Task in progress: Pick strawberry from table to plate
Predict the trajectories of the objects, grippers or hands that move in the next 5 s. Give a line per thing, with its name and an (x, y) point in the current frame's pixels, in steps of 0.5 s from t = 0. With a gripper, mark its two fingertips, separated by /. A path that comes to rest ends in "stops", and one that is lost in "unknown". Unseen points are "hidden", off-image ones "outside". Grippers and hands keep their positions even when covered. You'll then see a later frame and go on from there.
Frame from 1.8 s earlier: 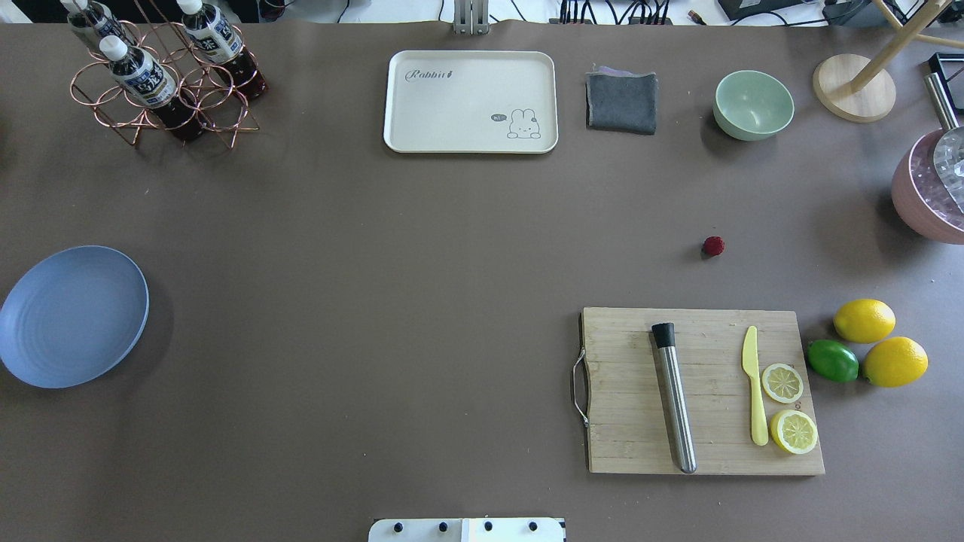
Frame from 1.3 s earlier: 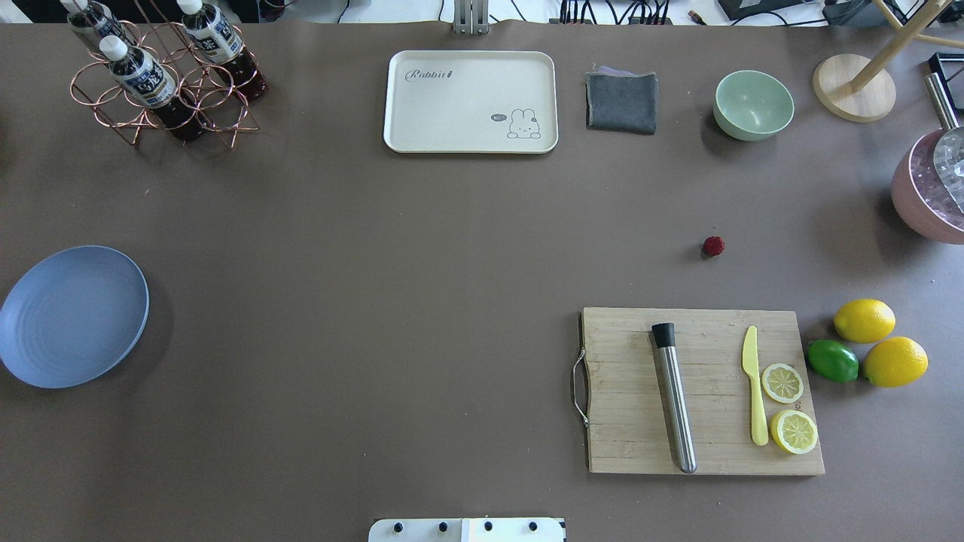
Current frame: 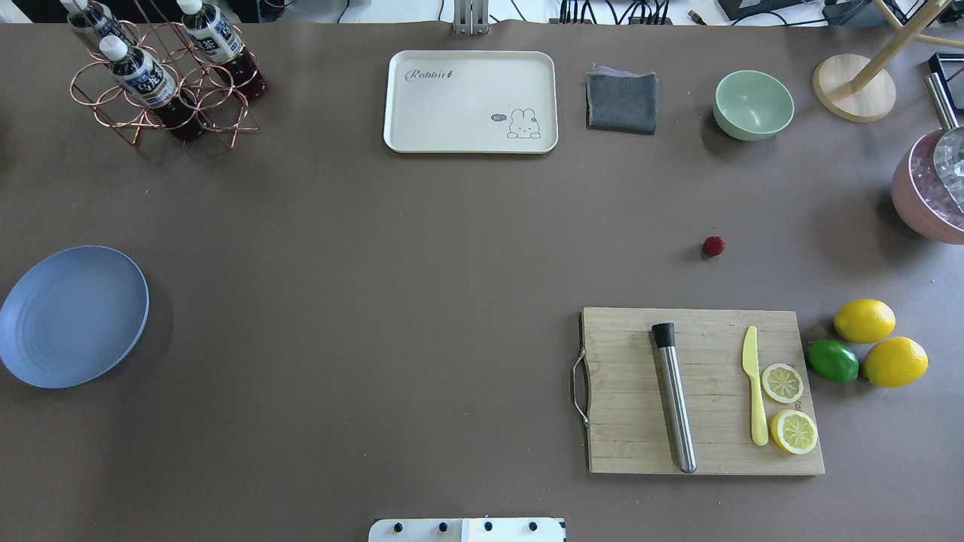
blue round plate: (72, 316) (72, 316) (72, 316) (72, 316) (72, 316) (79, 315) (106, 309) (223, 238) (342, 224) (453, 237) (467, 251)
robot's left gripper: outside outside outside outside/(4, 281) outside/(32, 297) (13, 295)/(39, 303) (49, 292)/(52, 293) (158, 225)/(160, 225) (318, 210)/(320, 209) (390, 236)/(393, 236) (388, 242)/(412, 239)
robot's right gripper: outside outside (962, 235)/outside (960, 237)/outside (960, 237)/outside (961, 235)/outside (960, 235)/outside (960, 234)/outside (957, 232)/outside (951, 230)/outside (935, 223)/outside

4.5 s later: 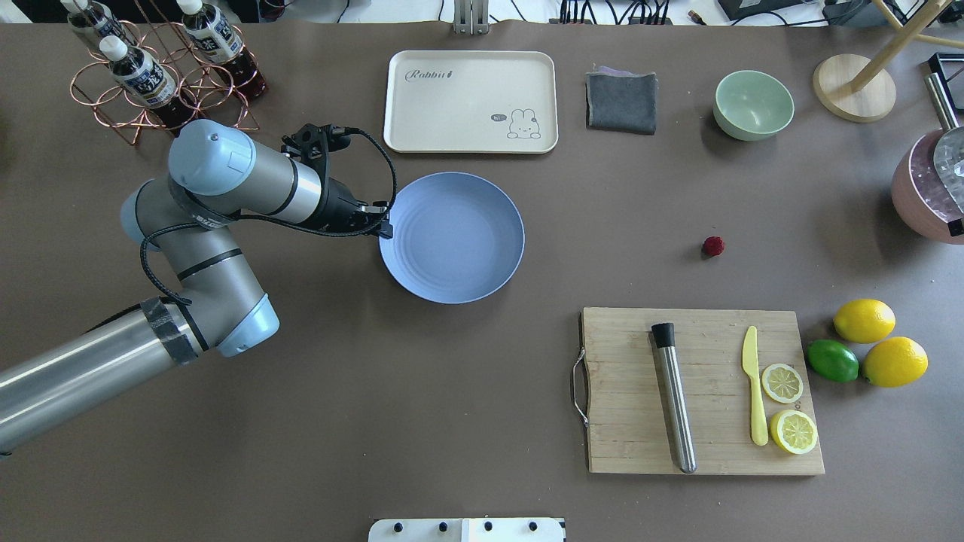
blue round plate: (452, 236) (467, 251) stops
red strawberry: (712, 245) (712, 245) (712, 245) (712, 245) (712, 245) (712, 245) (710, 245) (668, 238) (595, 233) hidden hidden
robot's left gripper: (389, 235)/(391, 235) (390, 243)/(412, 240) (296, 202)/(338, 196) (159, 147)/(200, 149) (31, 124)/(72, 133) outside/(1, 130) outside outside outside outside outside
robot's right gripper: (952, 230)/outside (938, 224)/outside (825, 192)/(878, 195) (728, 195)/(781, 203) (700, 221)/(751, 229) (693, 239)/(738, 244) (696, 246)/(715, 249) (660, 231)/(678, 234) (564, 236)/(582, 242) (469, 243)/(486, 251) (453, 248)/(470, 255)

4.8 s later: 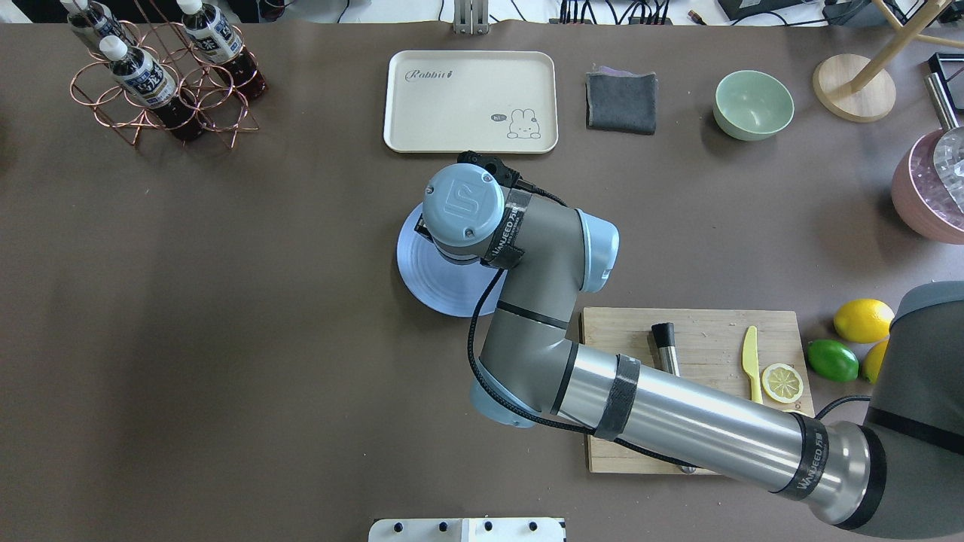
robot's right gripper: (454, 247)/(471, 254) (456, 251)/(473, 258) (454, 250)/(481, 260) (440, 211)/(493, 229) (536, 162)/(593, 174) (716, 163)/(776, 163) (917, 203)/outside outside outside stops

